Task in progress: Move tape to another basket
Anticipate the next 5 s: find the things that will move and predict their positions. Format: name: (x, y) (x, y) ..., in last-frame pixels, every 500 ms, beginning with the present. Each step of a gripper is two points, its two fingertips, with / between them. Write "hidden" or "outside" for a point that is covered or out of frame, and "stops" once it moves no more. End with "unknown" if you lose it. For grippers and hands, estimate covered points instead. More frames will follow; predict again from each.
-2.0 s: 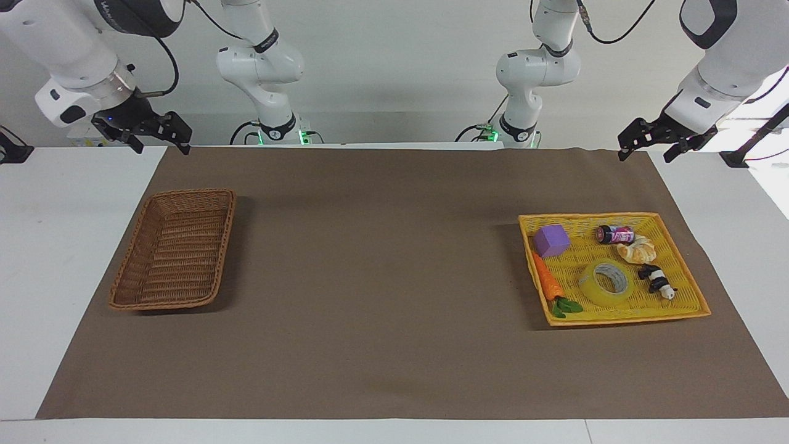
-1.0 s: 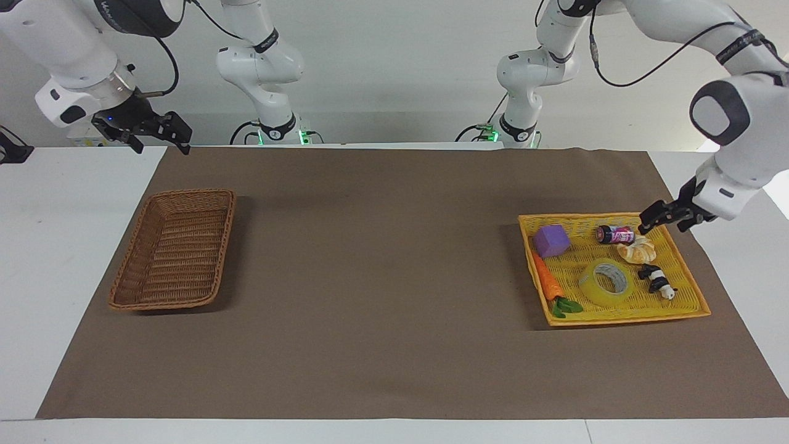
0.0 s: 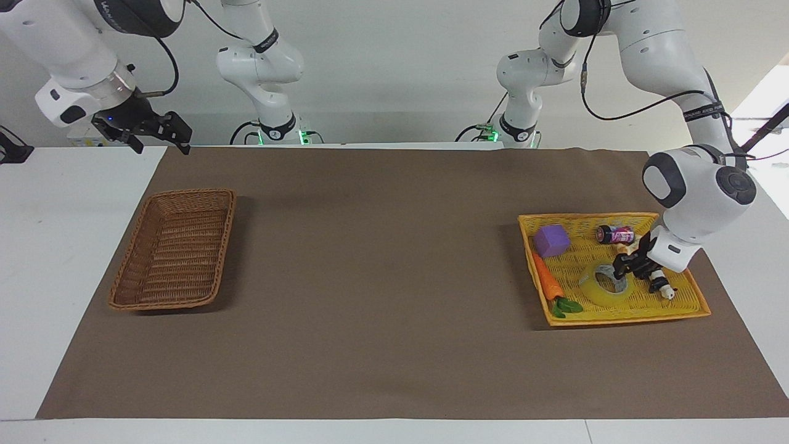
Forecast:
yellow tape roll: (605, 282) (605, 281) (602, 273) (572, 244) (467, 230) (450, 225) (433, 218) (416, 212) stops
robot's left gripper: (618, 277)/(636, 275) (609, 279)/(626, 277) (615, 275)/(622, 274) (577, 245)/(584, 243) (476, 232)/(484, 230) (461, 228)/(468, 227) (444, 222)/(451, 221) (427, 216)/(435, 216) stops
robot's right gripper: (142, 150)/(185, 151) (142, 150)/(185, 151) (142, 150)/(185, 151) (142, 150)/(185, 151) (142, 150)/(185, 151) (142, 150)/(185, 151) (142, 150)/(185, 151) (139, 150)/(182, 151) (206, 175)/(238, 162) (328, 236)/(344, 224) (384, 231)/(398, 218)

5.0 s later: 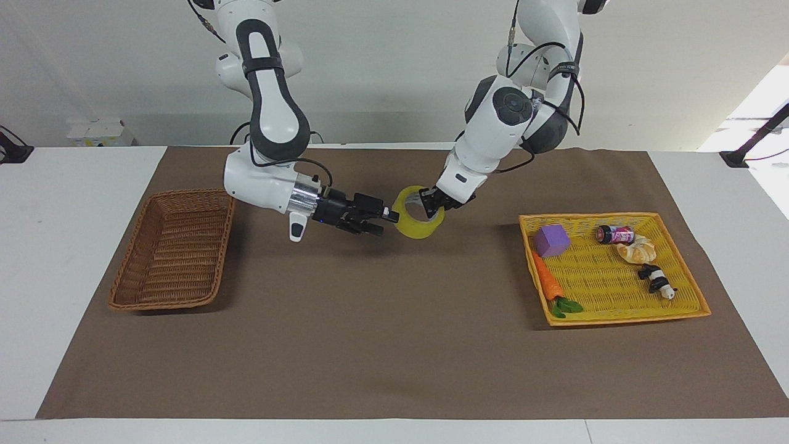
yellow tape roll: (418, 212) (418, 212) (418, 212) (418, 212) (399, 218) (276, 233) (186, 225) (186, 235) (185, 241) (181, 246) (180, 247)
robot's left gripper: (429, 216)/(437, 215) (429, 216)/(437, 215) (429, 215)/(437, 215) (429, 214)/(437, 213) (484, 207)/(516, 200) (612, 212)/(642, 206) (647, 208)/(677, 200) (651, 194)/(688, 187) (640, 178)/(682, 171) (633, 179)/(673, 174) (627, 181)/(666, 176)
robot's right gripper: (383, 231)/(398, 219) (392, 223)/(407, 211) (400, 220)/(412, 211) (402, 218)/(412, 211) (397, 220)/(406, 213) (260, 233)/(267, 226) (172, 227)/(178, 218) (172, 237)/(179, 228) (163, 245)/(178, 230) (132, 235)/(169, 219) (133, 174)/(176, 172)

